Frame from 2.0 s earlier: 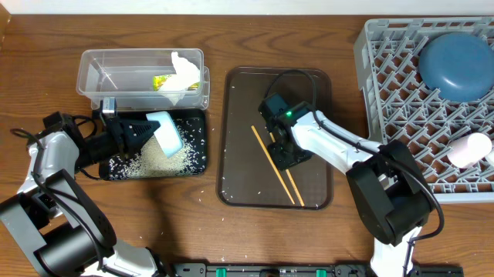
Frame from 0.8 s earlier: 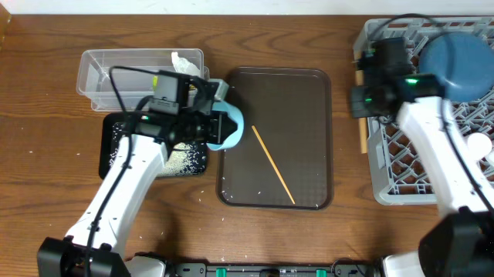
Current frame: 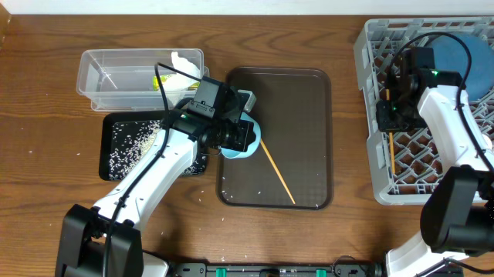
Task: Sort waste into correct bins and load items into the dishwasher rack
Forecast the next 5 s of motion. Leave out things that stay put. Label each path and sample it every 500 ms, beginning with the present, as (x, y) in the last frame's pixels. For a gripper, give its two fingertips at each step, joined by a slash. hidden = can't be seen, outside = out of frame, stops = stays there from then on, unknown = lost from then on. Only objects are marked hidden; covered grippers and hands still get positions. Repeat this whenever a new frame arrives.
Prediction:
small light blue bowl: (240, 136) (235, 136) (201, 136) (167, 136) (180, 127) (233, 120) (265, 129) (271, 134) (288, 141) (302, 148) (304, 143)
wooden chopstick: (273, 165) (273, 165) (275, 164) (277, 164) (286, 154) (358, 100) (391, 121) hidden (388, 137) (388, 137) hidden
robot's left gripper: (253, 138)/(253, 138) (247, 137)/(248, 137) (228, 127)/(229, 127) (176, 127)/(176, 127) (192, 121)/(193, 120) (249, 121)/(249, 121) (275, 129)/(276, 129) (284, 133)/(284, 133) (288, 131)/(296, 132) (233, 128)/(244, 127) (192, 128)/(201, 125)
robot's right gripper: (389, 127)/(391, 127) (364, 109)/(382, 108) (293, 143)/(308, 136) (272, 168)/(280, 162) (290, 152)/(290, 152) (372, 104)/(372, 104) (390, 123)/(390, 123) (386, 127)/(397, 127) (357, 97)/(373, 97) (316, 112)/(331, 108) (317, 143)/(317, 143)

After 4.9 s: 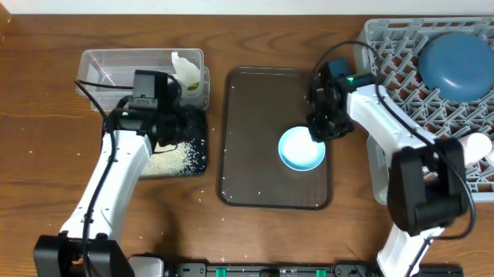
small light blue bowl: (302, 148) (311, 122) (411, 23) (440, 54) (439, 71) (417, 77) (406, 88) stops
robot's left gripper: (193, 129)/(203, 125) (192, 128)/(201, 125) (192, 128)/(201, 125) (192, 128)/(201, 125) (192, 128)/(201, 125) (189, 130)/(205, 123) (180, 130)/(200, 124) (151, 151)/(175, 144) (135, 158)/(170, 151) stops
robot's right gripper: (314, 139)/(320, 138) (336, 113)/(336, 113) (463, 29)/(463, 29) (472, 65)/(472, 65) (446, 75)/(448, 75) (403, 90)/(434, 91) (403, 72)/(438, 83) (401, 105)/(438, 120) (412, 122)/(456, 135) (398, 161)/(441, 175) (386, 171)/(429, 183)

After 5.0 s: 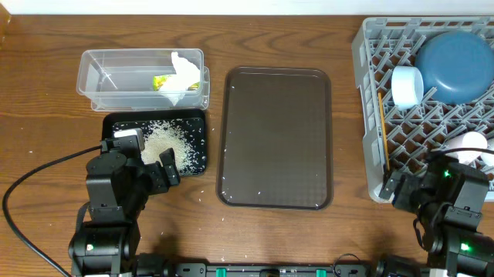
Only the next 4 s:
robot's right gripper: (386, 171)/(429, 183) (376, 151)/(421, 152) (371, 156)/(413, 158) stops

